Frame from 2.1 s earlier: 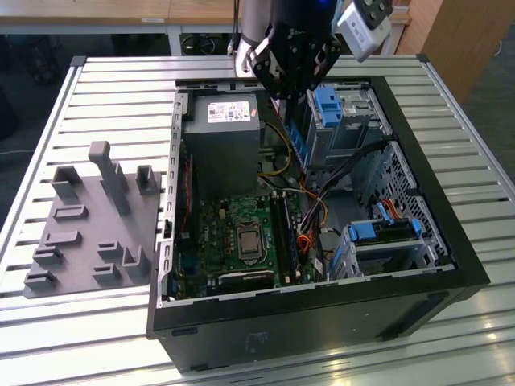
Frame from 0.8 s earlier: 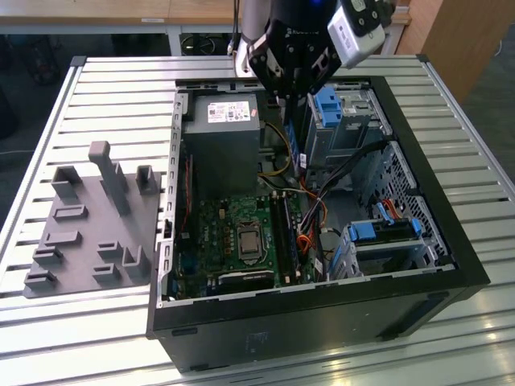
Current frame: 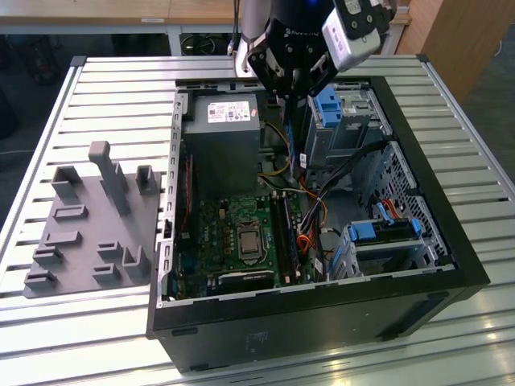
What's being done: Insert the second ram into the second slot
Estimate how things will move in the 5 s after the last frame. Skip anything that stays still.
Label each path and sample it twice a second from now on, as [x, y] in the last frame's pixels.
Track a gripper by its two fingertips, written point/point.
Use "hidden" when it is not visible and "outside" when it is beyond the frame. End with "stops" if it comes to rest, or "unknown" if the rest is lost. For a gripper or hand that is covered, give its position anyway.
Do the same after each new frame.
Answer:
blue RAM stick: [290, 130] [289, 131] [289, 132] [289, 133] [289, 135] [289, 136] [289, 138] [289, 139] stops
gripper: [287, 149]/[285, 149] [287, 150]/[285, 150] [287, 151]/[285, 151] [287, 152]/[285, 152] [287, 154]/[284, 154] [286, 156]/[284, 156] [286, 157]/[283, 157] [286, 158]/[283, 158] stops

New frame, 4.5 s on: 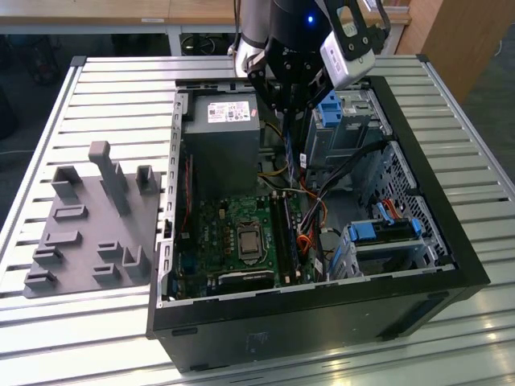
blue RAM stick: [288, 142] [288, 143] [288, 143] [287, 144] [287, 145] [287, 147] [287, 149] [287, 151] [286, 153] stops
gripper: [285, 160]/[283, 160] [285, 161]/[282, 160] [285, 161]/[282, 161] [284, 162]/[282, 162] [284, 162]/[282, 162] [284, 164]/[281, 164] [284, 165]/[281, 165] [284, 167]/[281, 167] [283, 169]/[280, 169] stops

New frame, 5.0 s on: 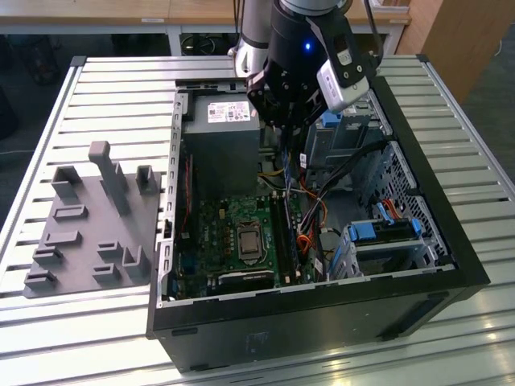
blue RAM stick: [286, 157] [283, 165] [281, 171] [280, 173] [280, 174] stops
gripper: [282, 172]/[280, 172] [282, 173]/[279, 173] [276, 187]/[273, 187] [276, 188]/[273, 188] stops

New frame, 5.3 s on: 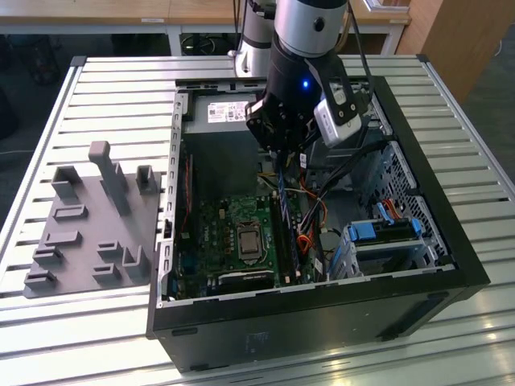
blue RAM stick: [282, 179] [282, 179] [282, 180] [281, 183] [281, 185] [280, 187] [280, 190] stops
gripper: [277, 191]/[274, 191] [276, 192]/[274, 192] [276, 192]/[274, 192] [276, 193]/[274, 193] [276, 194]/[274, 194] [276, 196]/[273, 196] [275, 199]/[273, 199] [275, 202]/[272, 202] stops

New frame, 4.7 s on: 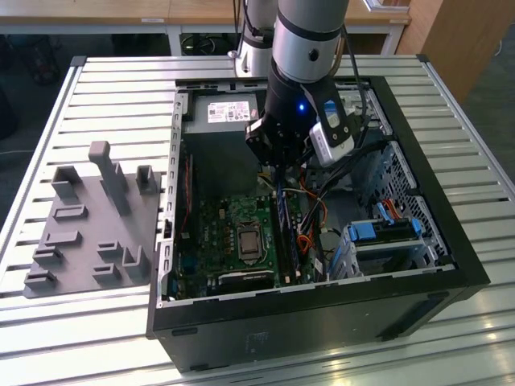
blue RAM stick: [279, 192] [279, 194] [279, 195] [279, 195] [279, 198] [278, 199] stops

